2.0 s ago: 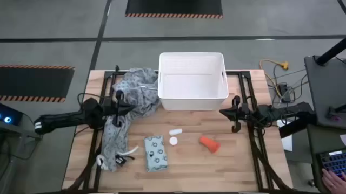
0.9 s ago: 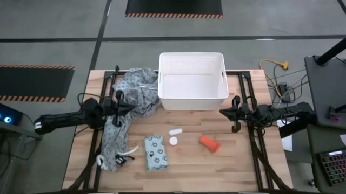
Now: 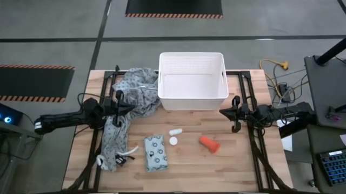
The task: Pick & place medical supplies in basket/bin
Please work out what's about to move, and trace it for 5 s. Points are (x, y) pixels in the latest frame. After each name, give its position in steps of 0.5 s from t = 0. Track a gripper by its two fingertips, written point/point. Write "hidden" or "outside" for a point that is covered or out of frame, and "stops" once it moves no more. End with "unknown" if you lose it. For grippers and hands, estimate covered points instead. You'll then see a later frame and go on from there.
orange plastic bottle: (209, 144) (209, 144) (209, 144) (209, 144) (209, 144) (209, 144) (207, 144) (205, 144) (199, 141) (181, 118) (190, 80)
robot's right gripper: (219, 111)/(219, 111) (219, 111)/(219, 111) (219, 110)/(219, 110) (219, 108)/(217, 105) (202, 129)/(203, 123) (203, 144)/(206, 137) (204, 146)/(207, 139) (206, 145)/(208, 140) (189, 144)/(191, 142) (170, 117)/(171, 114) (180, 77)/(182, 75)

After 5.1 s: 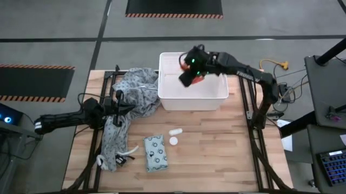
orange plastic bottle: (192, 73) (202, 75) (196, 79) (193, 82) (190, 86) (189, 86) hidden (189, 86) stops
robot's right gripper: (186, 73)/(188, 71) (197, 76)/(200, 74) (189, 79)/(191, 77) (190, 83)/(192, 81) (186, 81)/(192, 76) (171, 74)/(175, 66) (170, 114)/(168, 103) (172, 135)/(171, 125) (172, 143)/(170, 133) (171, 149)/(168, 139) (171, 149)/(169, 141)

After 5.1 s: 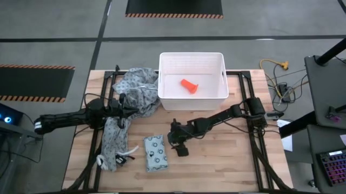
robot's right gripper: (171, 148)/(169, 141) (170, 146)/(169, 140) (159, 119)/(159, 111) (169, 74)/(172, 68) (171, 66)/(175, 63) (174, 74)/(177, 70) (178, 80)/(181, 76) (177, 79)/(180, 75) (174, 74)/(181, 67) (167, 80)/(170, 71) (170, 122)/(167, 110)

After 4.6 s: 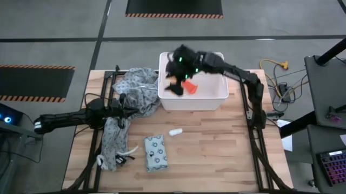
white gauze roll: (175, 132) (175, 132) (175, 132) (175, 132) (175, 132) (175, 132) (164, 128) (149, 109) (163, 84) hidden (195, 97)
robot's right gripper: (165, 88)/(167, 78) (172, 126)/(169, 114) (173, 135)/(170, 124) (178, 137)/(175, 127) (178, 137)/(176, 127) (177, 133)/(176, 127) (167, 129)/(166, 126) (152, 111)/(152, 108) (167, 86)/(167, 83) (182, 87)/(183, 84) (174, 91)/(177, 84)

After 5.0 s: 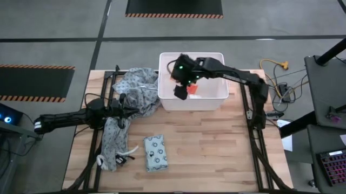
robot's right gripper: (174, 91)/(177, 84) (181, 95)/(180, 87) (208, 101)/(208, 97) (217, 108)/(216, 103) (219, 106)/(218, 103) (202, 131)/(202, 130) (195, 114)/(195, 114) (199, 131)/(199, 131) (209, 132)/(209, 132) (216, 118)/(216, 118) (216, 119)/(216, 119)

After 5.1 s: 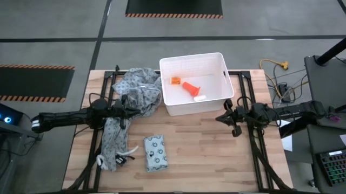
robot's left gripper: (140, 112)/(140, 112) (140, 110)/(140, 111) (134, 97)/(132, 100) (141, 101)/(139, 106) (144, 115)/(142, 120) (154, 127)/(150, 135) (154, 144)/(149, 153) (151, 154)/(145, 163) (151, 155)/(144, 162) (151, 157)/(143, 163) (153, 157)/(145, 163)

